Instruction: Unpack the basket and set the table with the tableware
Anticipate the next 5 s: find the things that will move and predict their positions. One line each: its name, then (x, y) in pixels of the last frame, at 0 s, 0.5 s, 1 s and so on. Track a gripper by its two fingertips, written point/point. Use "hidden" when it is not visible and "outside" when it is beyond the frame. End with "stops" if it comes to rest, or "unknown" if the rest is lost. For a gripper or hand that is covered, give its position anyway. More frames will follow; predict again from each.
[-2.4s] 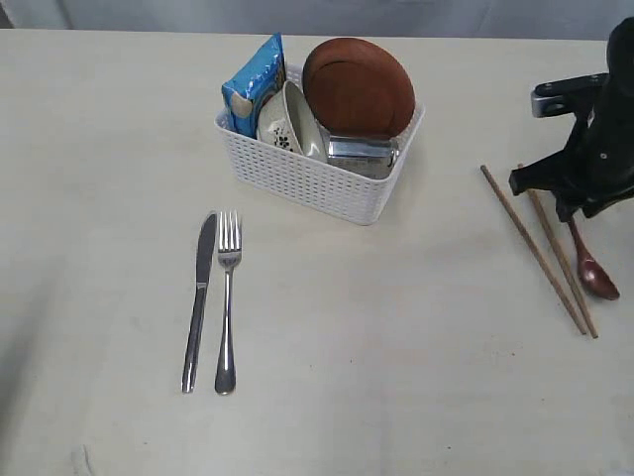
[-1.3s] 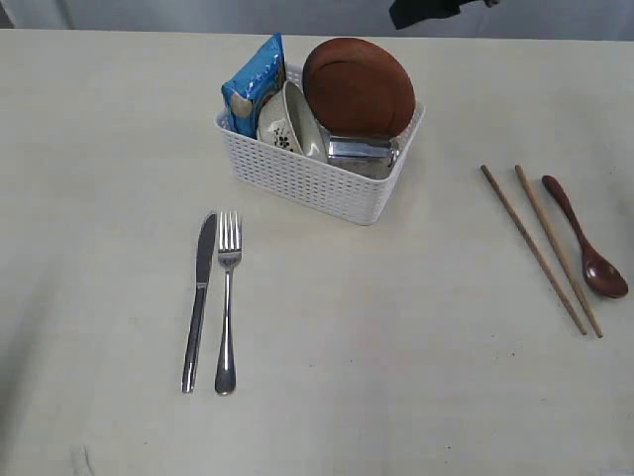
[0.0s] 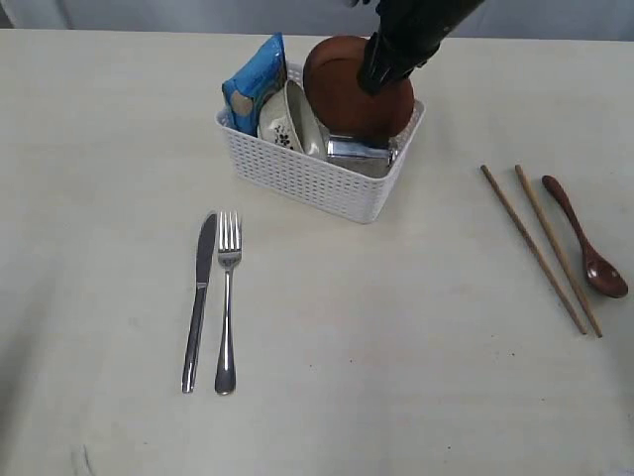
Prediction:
brown round plate: (359, 88) (376, 46) (393, 4) (369, 98) (354, 154) hidden (342, 253) (349, 252) (356, 251) stops
white plastic basket: (321, 145) (330, 131) (339, 118) stops
blue chip bag: (256, 93) (266, 80) (277, 67) stops
white patterned bowl: (293, 128) (301, 114) (309, 99) stops
shiny metal cup: (362, 157) (367, 142) (372, 127) hidden hidden (372, 127) stops
robot's right gripper: (364, 86)/(377, 69) (368, 61)/(376, 49) outside (374, 58)/(382, 44) (333, 220)/(335, 200) (359, 250)/(361, 231) (362, 271)/(360, 252) (376, 306)/(371, 260) (365, 320)/(372, 270) (414, 237)/(442, 233) (403, 267)/(429, 267)

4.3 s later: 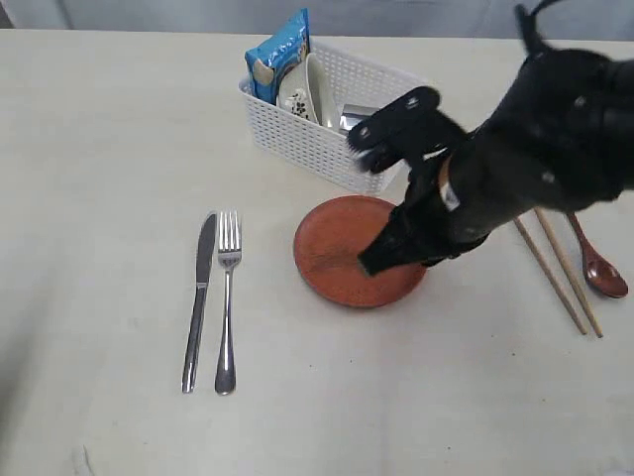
brown round plate: (361, 251) (360, 250) (358, 254) (355, 262) (352, 270) (360, 297) (357, 296) (354, 295) (350, 277) (346, 233) (342, 189)
white plastic basket: (339, 118) (339, 118) (339, 118) (339, 118) (339, 118) (339, 118) (339, 118) (339, 118) (340, 113) (343, 102) (346, 91)
white patterned bowl: (309, 99) (309, 99) (309, 99) (309, 99) (309, 99) (309, 99) (309, 99) (309, 99) (311, 97) (315, 91) (320, 85)
shiny metal cup: (372, 127) (372, 127) (372, 127) (372, 127) (372, 127) (372, 127) (372, 127) (372, 127) (373, 120) (375, 103) (377, 87)
robot's right gripper: (403, 250)/(427, 232) (407, 263)/(433, 263) (404, 263)/(429, 263) (404, 266)/(429, 265) (412, 265)/(420, 265) (427, 283)/(430, 282) (424, 268)/(424, 268) (406, 295)/(449, 292) (401, 258)/(409, 258) (391, 182)/(394, 183) (396, 172)/(398, 173)

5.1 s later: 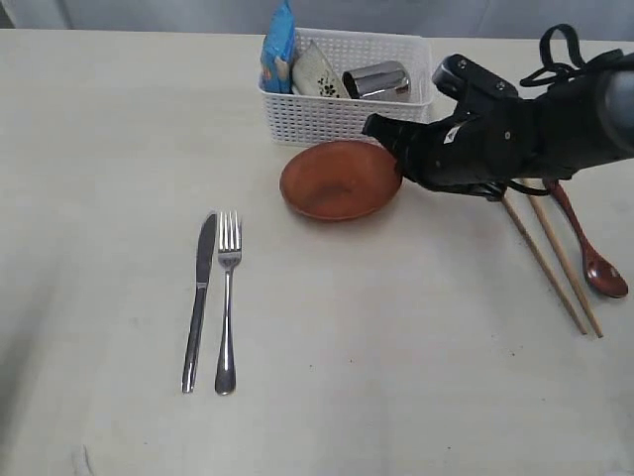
blue chip bag: (278, 61) (280, 60) (280, 60) (280, 61) (281, 63) (288, 58) (313, 27) (338, 75) (362, 174) (368, 171) (361, 172)
robot's right gripper: (404, 168)/(406, 170) (399, 171)/(427, 181) (346, 78)/(389, 87) (236, 28)/(289, 41) (247, 63)/(289, 71) (278, 68)/(278, 68) outside outside (341, 151)/(342, 151) (355, 144)/(356, 144) (350, 181)/(353, 175)

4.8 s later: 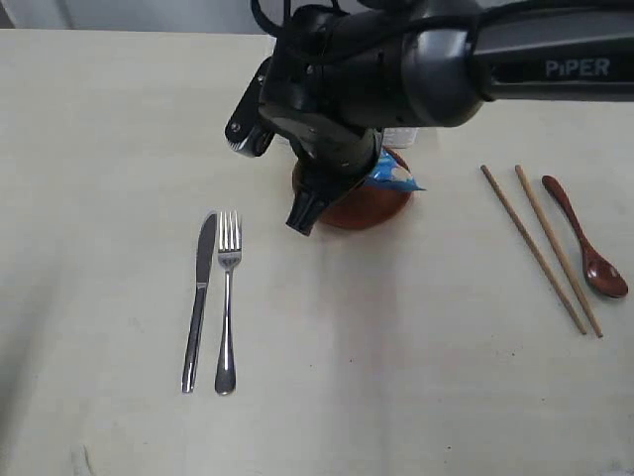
blue chip bag: (365, 170) (355, 177) (342, 181) (342, 181) (342, 182) (344, 183) (343, 183) (343, 183) (343, 183) hidden (343, 183)
white patterned bowl: hidden hidden hidden (315, 93) (317, 93) (321, 84) (306, 38) (324, 32) (352, 172) (351, 261) (355, 292)
robot's right gripper: (351, 171)/(351, 171) (344, 200)/(365, 163) (274, 135)/(313, 108) (253, 69)/(288, 61) (278, 93)/(308, 79) (289, 85)/(292, 83) (265, 29)/(268, 28) outside (307, 217)/(311, 213) (306, 292)/(309, 288) (312, 326)/(315, 322)

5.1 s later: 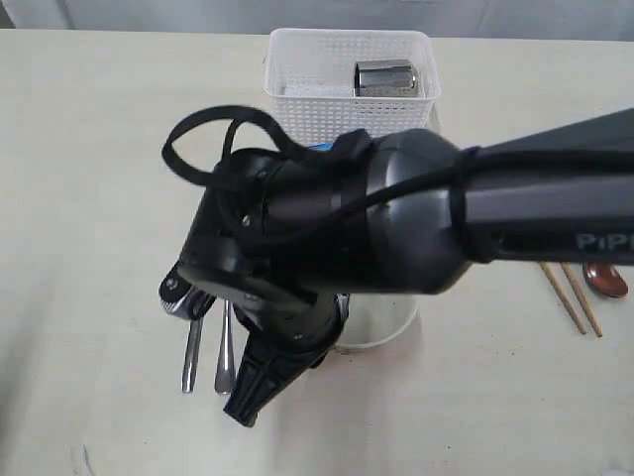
dark wooden spoon: (586, 241) hidden hidden hidden (586, 241) (586, 241) (529, 221) (457, 196) (384, 210) (308, 283) (310, 290)
white patterned bowl: (356, 297) (348, 310) (347, 317) stops
robot's right gripper: (313, 344)/(316, 339) (308, 362)/(312, 356) (303, 395)/(331, 345) (434, 231)/(484, 209) (572, 218)/(620, 212) (561, 232)/(602, 229) (571, 233)/(580, 232) (540, 147)/(550, 147) (288, 229)/(296, 221) (286, 277)/(292, 268) (292, 284)/(298, 275)

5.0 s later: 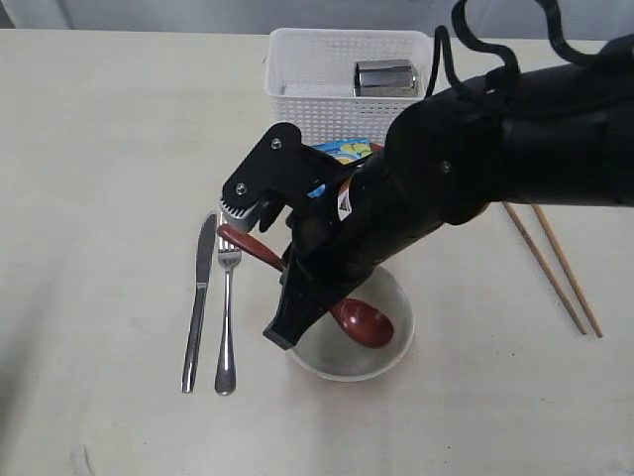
dark wooden spoon: (310, 290) (315, 299) (306, 307) stops
wooden chopstick: (534, 250) (534, 250) (534, 250) (534, 250) (531, 251) (529, 251) (526, 252) (506, 245) (433, 302) (342, 316) (329, 312)
robot's right gripper: (292, 284)/(298, 275) (297, 295)/(303, 286) (258, 253)/(290, 217) (477, 192)/(523, 185) (504, 231)/(529, 224) (505, 227)/(526, 220) (510, 236)/(514, 235) (500, 202)/(505, 202) (404, 282)/(409, 282) (330, 280)/(336, 280) (320, 277)/(325, 277)

